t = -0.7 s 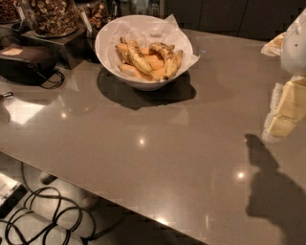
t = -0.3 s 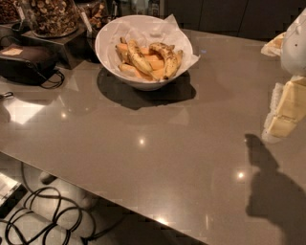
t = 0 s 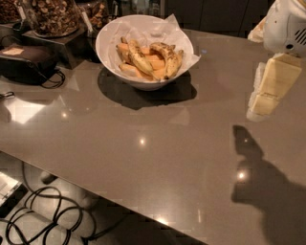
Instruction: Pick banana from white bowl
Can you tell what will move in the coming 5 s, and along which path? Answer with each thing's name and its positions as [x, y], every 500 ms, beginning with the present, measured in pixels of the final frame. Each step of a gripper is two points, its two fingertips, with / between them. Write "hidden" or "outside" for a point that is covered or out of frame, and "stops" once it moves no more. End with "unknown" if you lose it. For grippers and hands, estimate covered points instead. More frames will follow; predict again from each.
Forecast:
robot gripper: [254, 119]/[252, 105] [250, 116]/[249, 103] [228, 103]/[227, 91] [204, 89]/[203, 78] [191, 81]/[190, 71] [173, 70]/[173, 61] [160, 56]/[164, 50] [158, 56]/[169, 50] [157, 57]/[173, 50] [156, 59]/[174, 51] [158, 63]/[173, 55]

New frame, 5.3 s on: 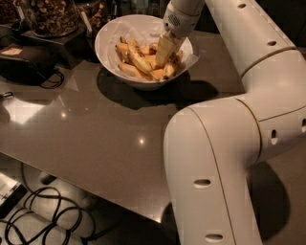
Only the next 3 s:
brown-spotted banana: [167, 57] [172, 58] [172, 57] [171, 56] [172, 57] [173, 59] [174, 60]
robot gripper: [160, 66]/[172, 57] [164, 61]/[173, 54] [164, 58]/[172, 52] [164, 58]/[172, 51] [164, 59]/[173, 52] [164, 61]/[172, 54] [165, 62]/[174, 55]

